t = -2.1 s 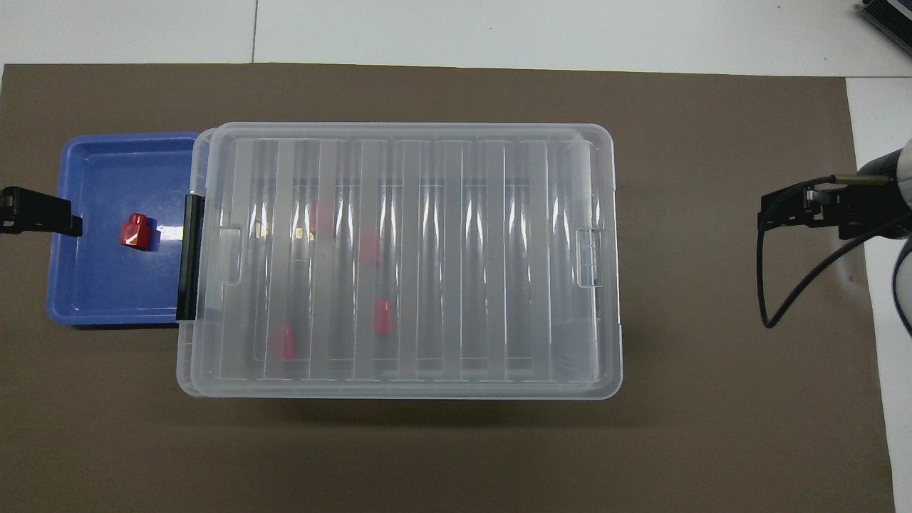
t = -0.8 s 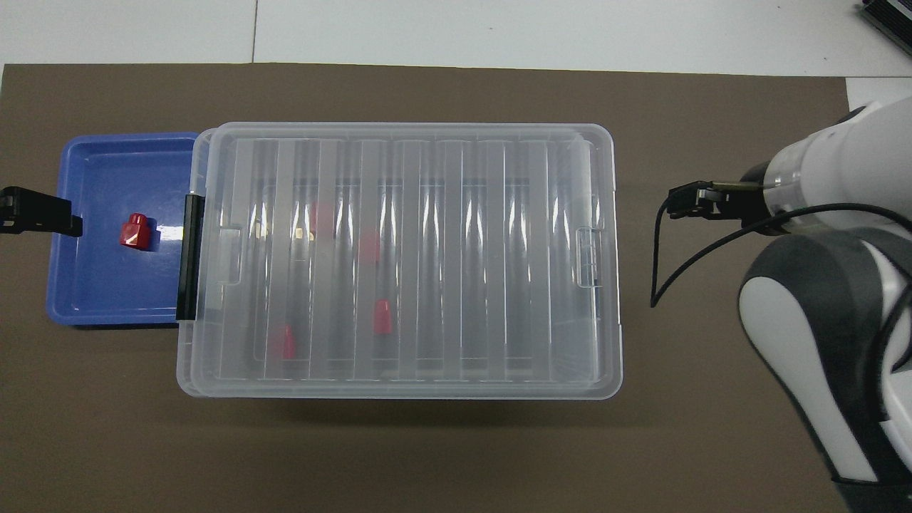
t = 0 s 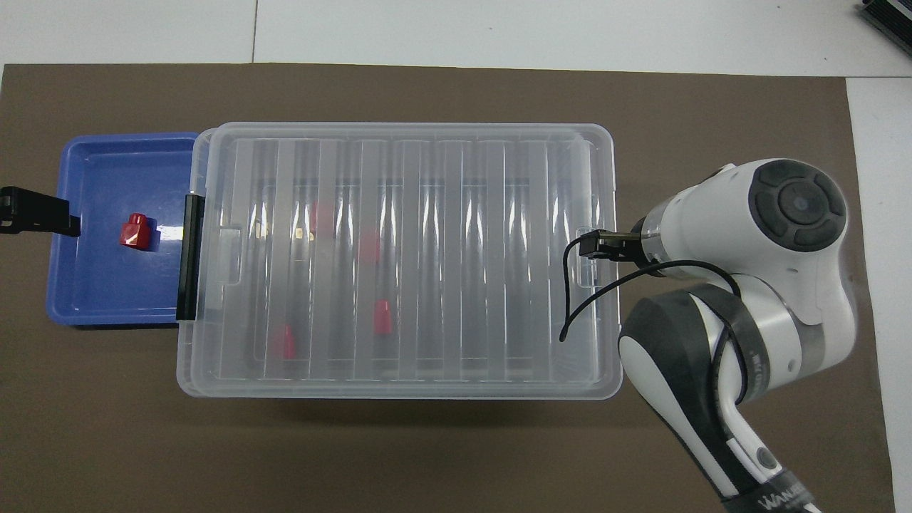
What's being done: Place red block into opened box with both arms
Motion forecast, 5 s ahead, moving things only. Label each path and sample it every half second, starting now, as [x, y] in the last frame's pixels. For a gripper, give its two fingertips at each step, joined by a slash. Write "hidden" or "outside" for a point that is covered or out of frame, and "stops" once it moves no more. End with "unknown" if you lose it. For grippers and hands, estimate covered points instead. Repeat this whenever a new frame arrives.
clear ribbed plastic lid: [408, 259] [417, 259] [477, 259] [519, 259] [548, 259] [556, 259] stops
red block: [137, 232] [137, 232] [137, 232] [137, 232] [137, 232] [137, 232] [137, 232] [136, 232] [125, 229] [112, 202] [210, 199]
robot's left gripper: [70, 225]/outside [69, 225]/outside [72, 226]/outside [60, 212]/outside [65, 207]/outside [124, 215]/[64, 219] [140, 237]/[89, 232] [141, 236]/[108, 233] [132, 236]/[113, 236] [116, 202]/[96, 209] [225, 188]/[206, 202]
robot's right gripper: [653, 259]/[595, 252] [669, 263]/[612, 261] [725, 253]/[667, 258] [763, 251]/[707, 260] [790, 251]/[734, 262] [798, 252]/[743, 262] [808, 249]/[751, 259] [834, 241]/[769, 245] [820, 218]/[743, 214] [845, 228]/[765, 222] [858, 233]/[782, 222]

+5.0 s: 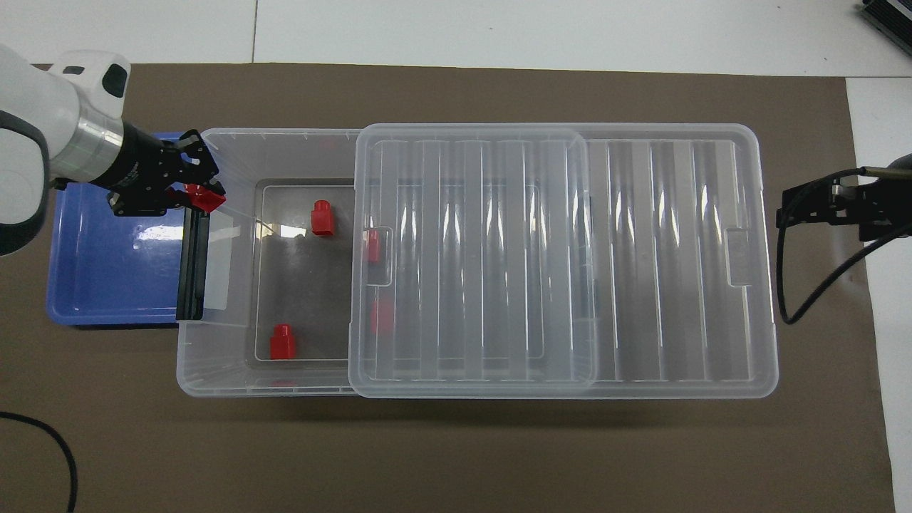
clear ribbed plastic lid: [561, 259] [561, 259] [561, 259] [561, 259] [561, 259] [561, 259] [561, 259] [561, 259] [552, 259] [510, 259] [457, 259]
red block: [205, 195] [265, 242] [293, 268] [305, 272] stops
robot's left gripper: [214, 188]/[196, 202] [312, 236]/[294, 246] [297, 273]/[279, 280] [318, 276]/[300, 281] [319, 275]/[301, 280] [320, 275]/[300, 280] [305, 256]/[270, 264] [157, 220]/[84, 231] [86, 235]/[10, 240] [93, 237]/[18, 241] [97, 241]/[24, 244]
robot's right gripper: [858, 233]/[782, 221] [859, 235]/[782, 225] [857, 236]/[780, 225] [856, 236]/[778, 226] [855, 233]/[779, 222] [815, 224]/[783, 219] [794, 232]/[793, 232] [777, 236]/[777, 236] [757, 236]/[756, 236] [717, 236]/[716, 236] [668, 242]/[668, 242]

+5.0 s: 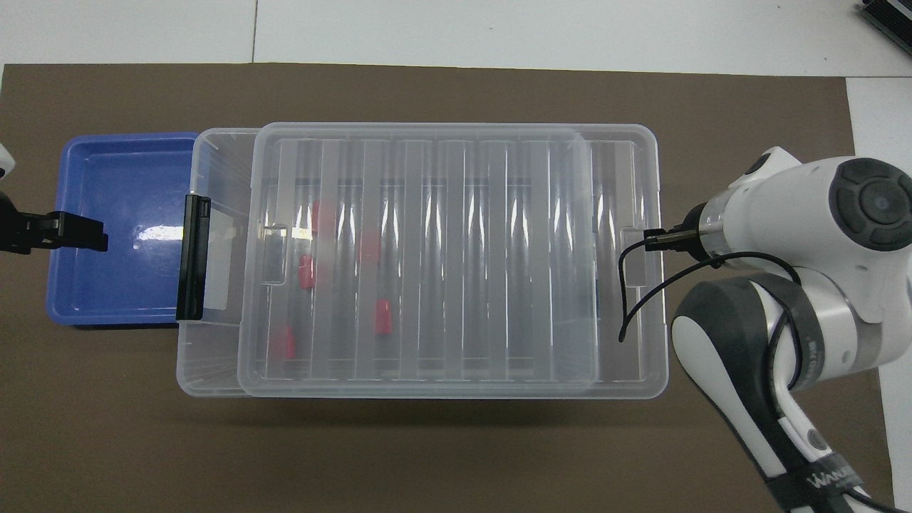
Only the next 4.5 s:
clear ribbed plastic lid: [455, 259] [403, 259] stops
robot's left gripper: [98, 241]/[24, 244] [98, 240]/[24, 243] [77, 237]/outside [42, 249]/outside [51, 248]/outside [62, 246]/outside [59, 247]/outside stops
robot's right gripper: [666, 242]/[665, 242] [620, 248]/[619, 249] [621, 246]/[620, 246] [691, 238]/[684, 239] [806, 231]/[739, 220] [824, 226]/[749, 214] [829, 238]/[753, 230] stops

